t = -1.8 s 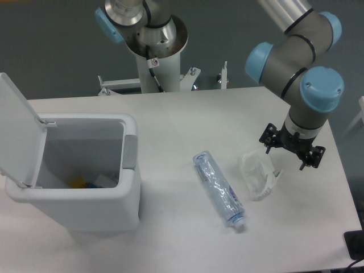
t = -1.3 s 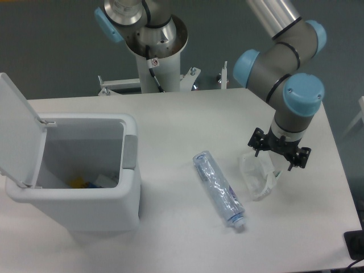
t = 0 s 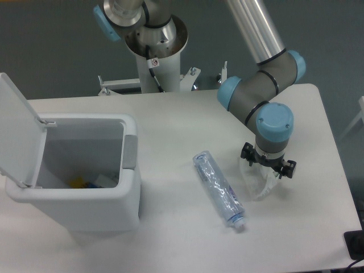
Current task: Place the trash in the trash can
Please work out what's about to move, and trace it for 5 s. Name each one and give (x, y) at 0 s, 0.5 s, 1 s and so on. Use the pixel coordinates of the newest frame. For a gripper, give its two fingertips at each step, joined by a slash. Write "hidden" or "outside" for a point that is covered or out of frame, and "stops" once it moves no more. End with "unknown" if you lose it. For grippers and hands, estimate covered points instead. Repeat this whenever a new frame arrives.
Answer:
white plastic wrapper: (259, 174) (258, 173) (263, 174) (249, 183) (235, 193) (196, 190) (137, 177) (78, 164) (106, 172) stops
gripper: (280, 175)/(252, 163) (265, 171)/(265, 171) (269, 170)/(269, 170) (276, 184)/(276, 184) (277, 192)/(277, 192) (200, 186)/(200, 186) (135, 157)/(135, 157) (90, 153)/(80, 149) (156, 152)/(112, 140) (265, 184)/(224, 182) (260, 180)/(225, 180)

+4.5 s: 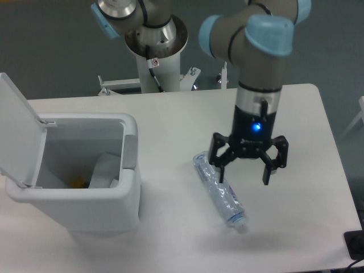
clear plastic bottle: (219, 190) (219, 190) (219, 190) (219, 190) (219, 190) (218, 190) (221, 192) (224, 195) (226, 198) (214, 193) (170, 180)
gripper: (265, 184)/(224, 182) (260, 180)/(225, 180) (253, 195)/(221, 196) (249, 203)/(218, 208) (241, 205)/(216, 209) (234, 208)/(222, 210) (232, 209)/(220, 212) (239, 213)/(226, 217) (248, 215)/(233, 218) (245, 208)/(226, 208) (179, 190)/(156, 184)

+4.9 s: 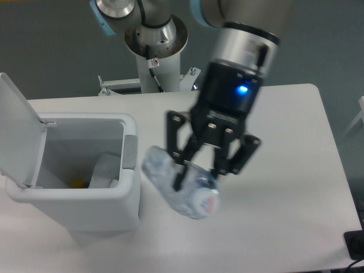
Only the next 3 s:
clear plastic bottle: (180, 182) (136, 173) (91, 165) (89, 169) (74, 177) stops
gripper: (207, 195)/(184, 190) (114, 179)/(91, 169) (98, 181)/(75, 170) (102, 188)/(61, 164) (125, 193)/(80, 168) (245, 193)/(197, 180) (309, 169)/(268, 164)

